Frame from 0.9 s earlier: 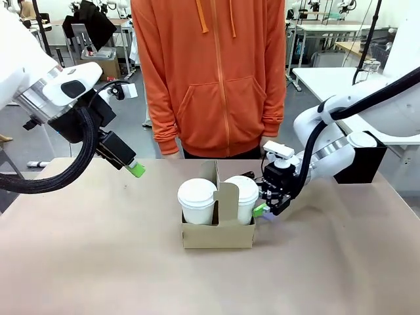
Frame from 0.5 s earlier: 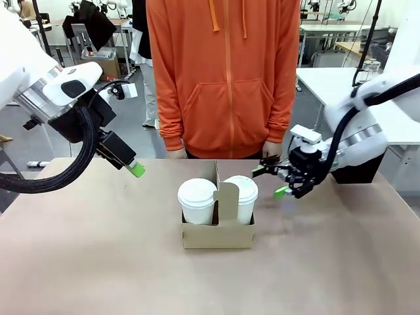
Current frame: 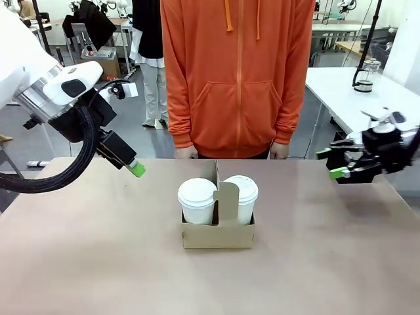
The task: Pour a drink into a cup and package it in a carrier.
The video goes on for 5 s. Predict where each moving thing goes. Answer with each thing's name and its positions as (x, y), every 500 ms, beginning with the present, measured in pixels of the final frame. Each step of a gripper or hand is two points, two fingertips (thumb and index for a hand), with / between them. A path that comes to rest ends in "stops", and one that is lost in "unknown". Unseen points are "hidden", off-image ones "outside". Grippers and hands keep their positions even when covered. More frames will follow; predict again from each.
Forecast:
brown cardboard cup carrier: (218, 214) (218, 214) (218, 214) (218, 214) (237, 195) (285, 148) (334, 101) (369, 83) (380, 83) stops
white lidded paper cup: (198, 206) (198, 206) (198, 206) (198, 206) (218, 188) (270, 141) (322, 95) (360, 77) (374, 79) stops
white lidded paper cup: (240, 203) (240, 203) (240, 203) (240, 203) (259, 185) (304, 139) (350, 94) hidden hidden hidden hidden
hand on the left: (196, 161)/(191, 168) (199, 161)/(194, 169) (208, 162)/(201, 173) (218, 163)/(208, 177) (244, 148)/(235, 162) (297, 109)/(293, 118) (350, 70)/(351, 74) (388, 56)/(389, 60) (404, 52)/(403, 58) (371, 76)/(366, 87) (303, 130)/(297, 133)
robot's right gripper: (319, 159)/(330, 174) (339, 167)/(345, 180) stops

